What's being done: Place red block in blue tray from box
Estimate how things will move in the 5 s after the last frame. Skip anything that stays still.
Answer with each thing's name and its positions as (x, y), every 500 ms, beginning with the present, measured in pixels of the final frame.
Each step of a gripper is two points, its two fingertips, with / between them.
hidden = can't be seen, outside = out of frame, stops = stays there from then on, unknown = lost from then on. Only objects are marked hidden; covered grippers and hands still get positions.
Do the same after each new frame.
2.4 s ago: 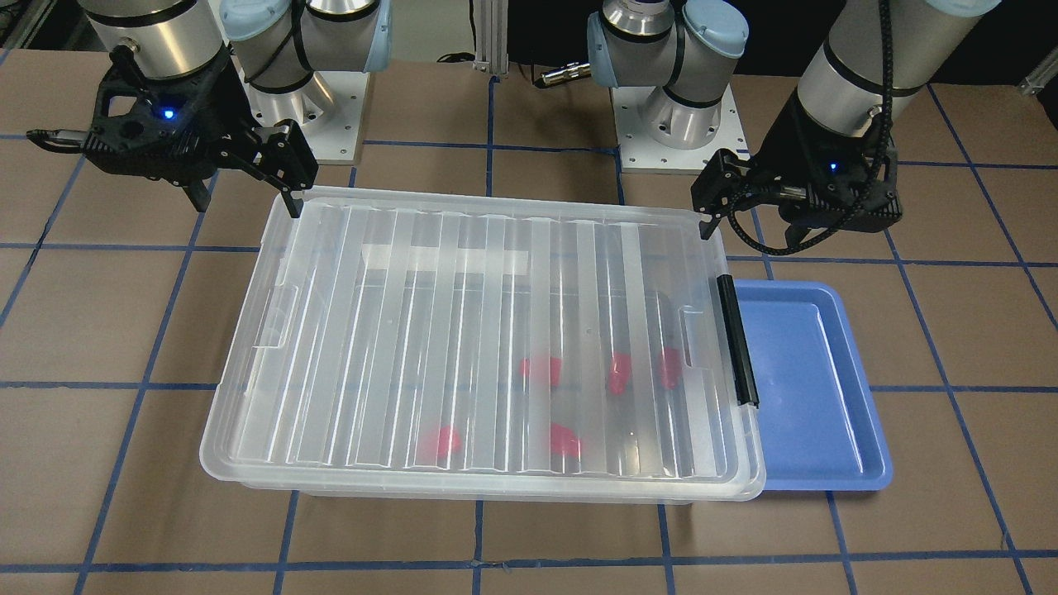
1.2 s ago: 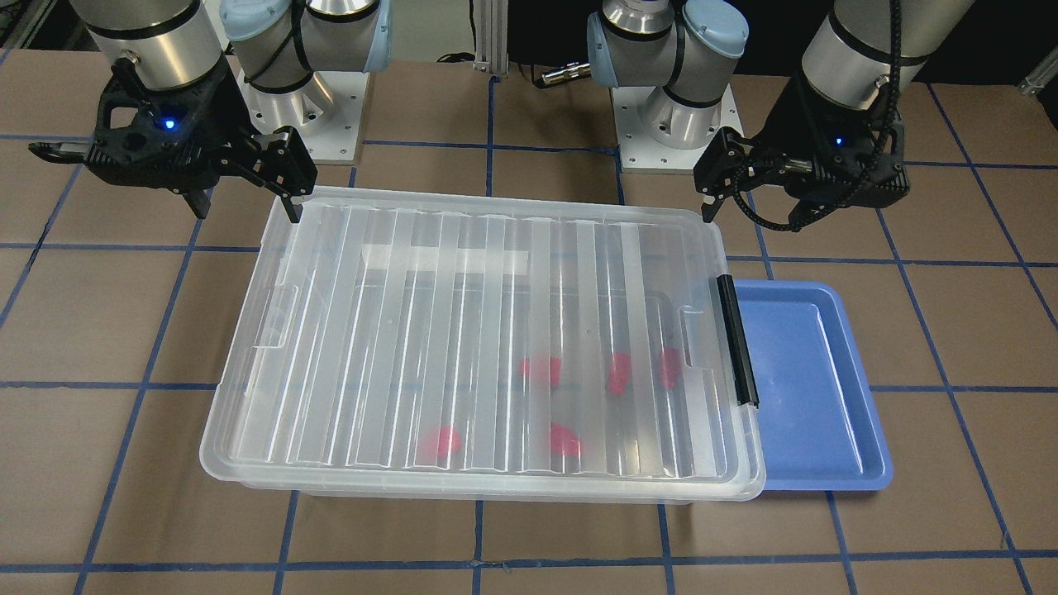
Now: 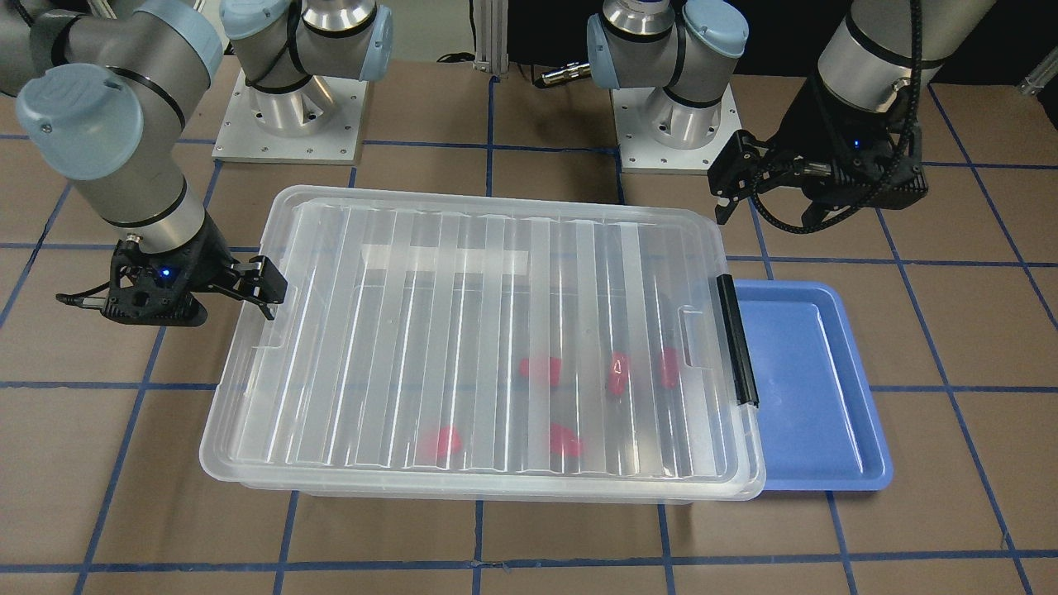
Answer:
clear ribbed plastic lid: (489, 339) (460, 338) (430, 337) (388, 336) (360, 335) (341, 334) (322, 334) (309, 333) (300, 332) (293, 332) (286, 331)
robot's left gripper: (800, 227)/(722, 219) (800, 231)/(722, 223) (815, 230)/(737, 224) (819, 239)/(742, 236) (824, 246)/(746, 243) (814, 251)/(737, 250) (791, 255)/(716, 253) (738, 270)/(666, 262) (696, 300)/(630, 288) (675, 329)/(620, 318) (661, 344)/(615, 334)
robot's right gripper: (271, 312)/(200, 310) (247, 316)/(176, 314) (218, 316)/(145, 316) (176, 315)/(103, 316) (134, 311)/(59, 313) (117, 308)/(41, 311) (104, 305)/(28, 309) (89, 300)/(12, 304) (85, 298)/(7, 304) (81, 296)/(2, 306) (74, 293)/outside

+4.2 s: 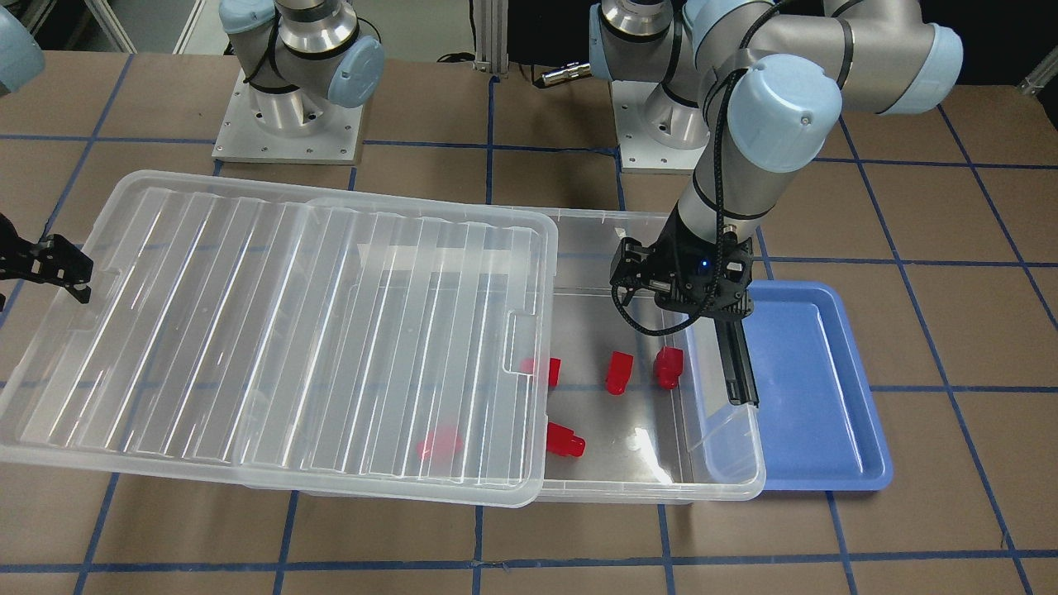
small red block: (618, 374) (618, 374) (618, 374) (618, 374) (618, 374) (618, 374) (620, 374) (623, 374) (626, 374) (699, 355) (775, 336)
robot's left gripper: (688, 311)/(627, 299) (669, 335)/(617, 325) (658, 347)/(612, 336) (649, 357)/(605, 346) (638, 361)/(596, 350) (634, 364)/(594, 353) (632, 371)/(594, 359) (621, 371)/(605, 367) (634, 363)/(617, 359) (670, 315)/(649, 312) (793, 308)/(772, 308)
robot's right gripper: (84, 298)/(6, 305) (80, 296)/(1, 306) (73, 293)/outside (69, 291)/outside (45, 278)/outside (51, 228)/outside (194, 214)/(108, 205) (260, 209)/(178, 192) (268, 210)/(186, 192) (268, 213)/(185, 196) (265, 228)/(182, 212)

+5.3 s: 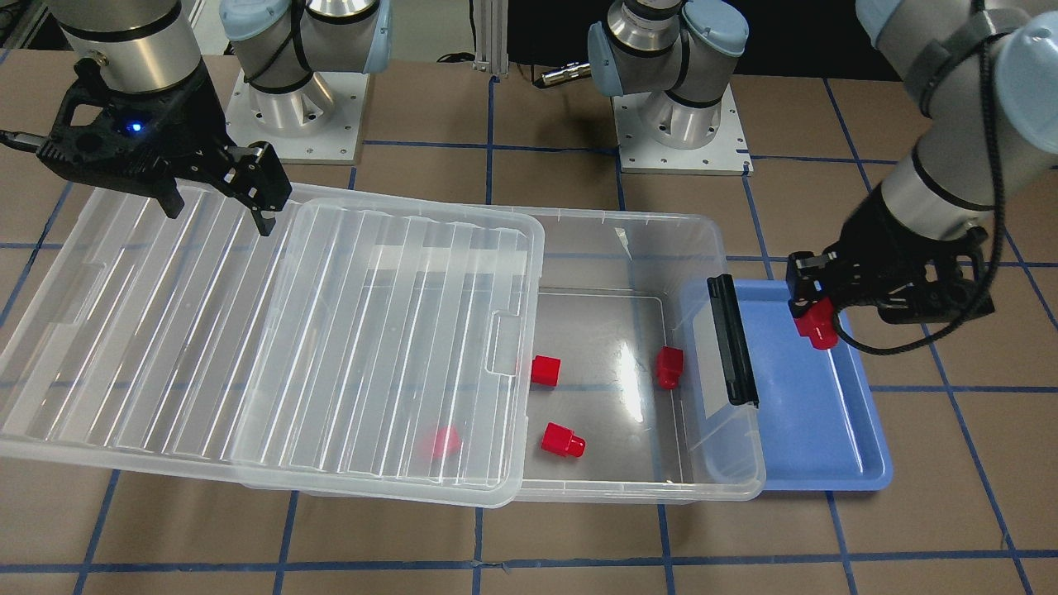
small red block: (817, 326) (813, 346) (809, 366) (805, 382) (799, 385) stops
robot's left gripper: (839, 317)/(819, 318) (851, 351)/(834, 351) (822, 370)/(806, 369) (804, 378)/(789, 377) (821, 382)/(781, 377) (881, 359)/(821, 353) (884, 294)/(814, 290) (820, 261)/(745, 254) (760, 245)/(687, 238) (760, 229)/(686, 224) (758, 227)/(685, 221)
robot's right gripper: (265, 229)/(182, 212) (265, 227)/(182, 211) (265, 227)/(182, 211) (264, 227)/(180, 211) (263, 226)/(179, 209) (258, 228)/(174, 211) (206, 230)/(121, 211) (93, 224)/(4, 210) (7, 212)/outside (13, 242)/outside (31, 273)/outside

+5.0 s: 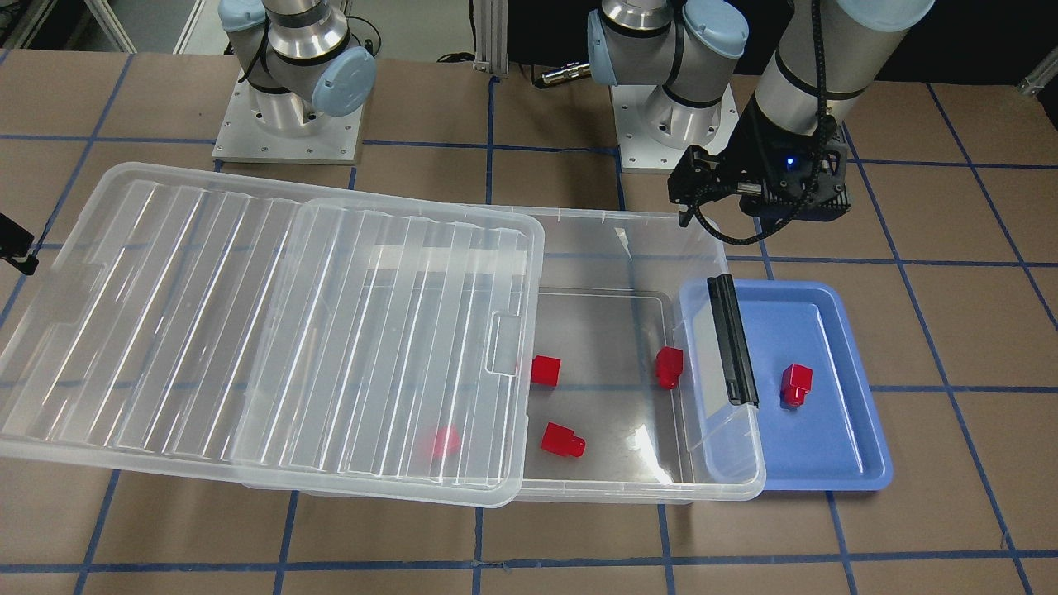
clear ribbed plastic lid: (281, 329) (288, 330) (295, 331) (305, 333) (324, 336) (334, 336) (347, 336) (361, 338) (375, 339) (390, 340) (405, 340)
robot's right gripper: (31, 273)/outside (39, 282)/outside (52, 288)/outside (64, 291)/outside (83, 295)/(11, 299) (94, 299)/(23, 304) (108, 306)/(39, 313) (122, 310)/(53, 317) (140, 313)/(71, 321) (150, 316)/(83, 325) (168, 318)/(101, 328)

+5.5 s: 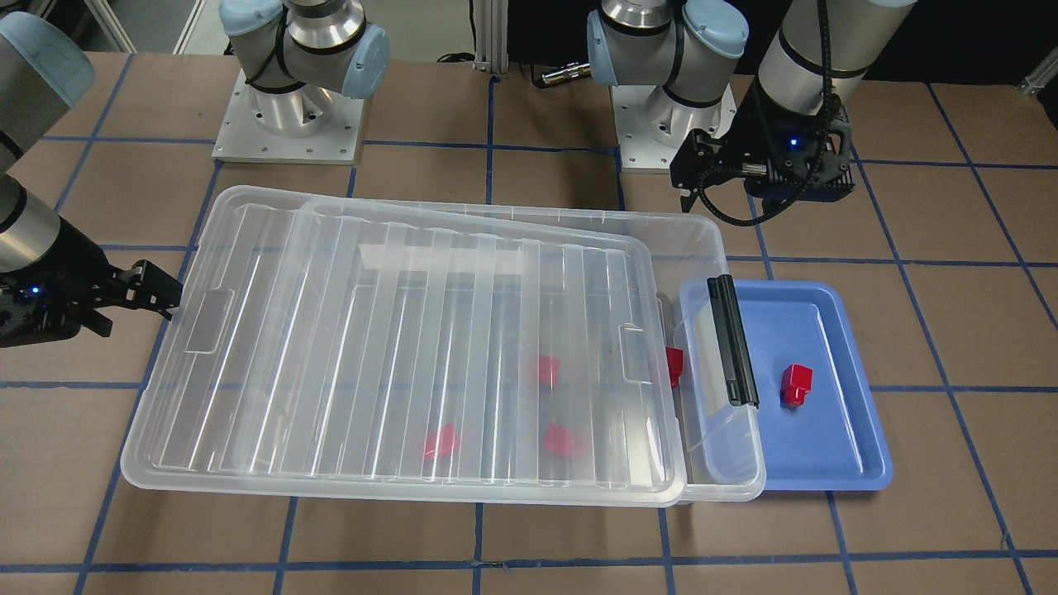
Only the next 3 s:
clear ribbed plastic lid: (418, 340) (429, 342) (441, 344) (452, 345) stops
robot's right gripper: (181, 319)/(113, 329) (193, 321)/(126, 331) (203, 323)/(136, 333) (214, 331)/(146, 341) (177, 332)/(102, 341) (126, 265)/(38, 269) (222, 208)/(132, 206)

